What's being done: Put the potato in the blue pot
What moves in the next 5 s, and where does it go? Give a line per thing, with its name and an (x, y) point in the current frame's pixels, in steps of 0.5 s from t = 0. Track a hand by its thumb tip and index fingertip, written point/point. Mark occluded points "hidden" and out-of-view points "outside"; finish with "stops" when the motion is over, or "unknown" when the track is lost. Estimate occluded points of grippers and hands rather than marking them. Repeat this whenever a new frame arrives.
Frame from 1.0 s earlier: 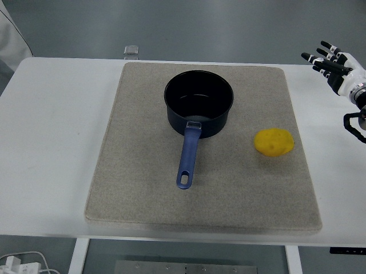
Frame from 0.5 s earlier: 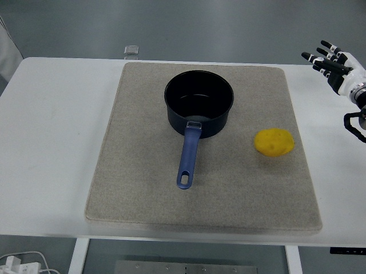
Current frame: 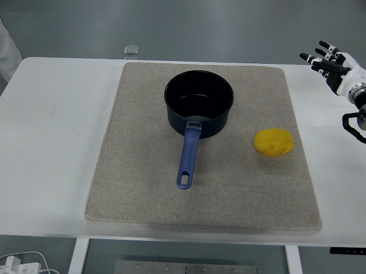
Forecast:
yellow potato: (274, 142) (274, 142) (274, 142) (274, 142) (274, 142) (274, 142) (274, 142) (273, 141) (273, 140) (279, 128) (280, 81)
black and white robot hand: (300, 55)/(320, 42) (295, 50)/(311, 29) (294, 69)/(301, 32) (289, 111)/(286, 66) (281, 146)/(272, 103) (274, 157)/(262, 115) (269, 159)/(257, 120) (268, 157)/(256, 123) (267, 156)/(257, 127) (272, 143)/(262, 114) (272, 98)/(263, 66)

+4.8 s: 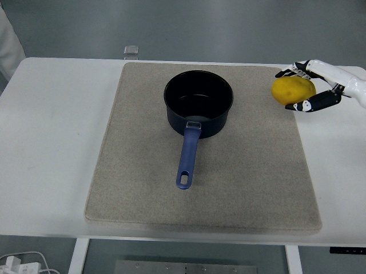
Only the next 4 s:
yellow potato: (293, 91) (260, 66) (219, 63) (196, 85) (194, 96) (198, 101) (202, 105) stops
black and white robot hand: (285, 107)/(276, 76) (252, 83)/(242, 51) (212, 80)/(202, 48) (190, 99)/(182, 69) (188, 110)/(182, 79) (188, 111)/(180, 72) (204, 89)/(199, 45) (252, 59)/(262, 25) (290, 57)/(309, 39)

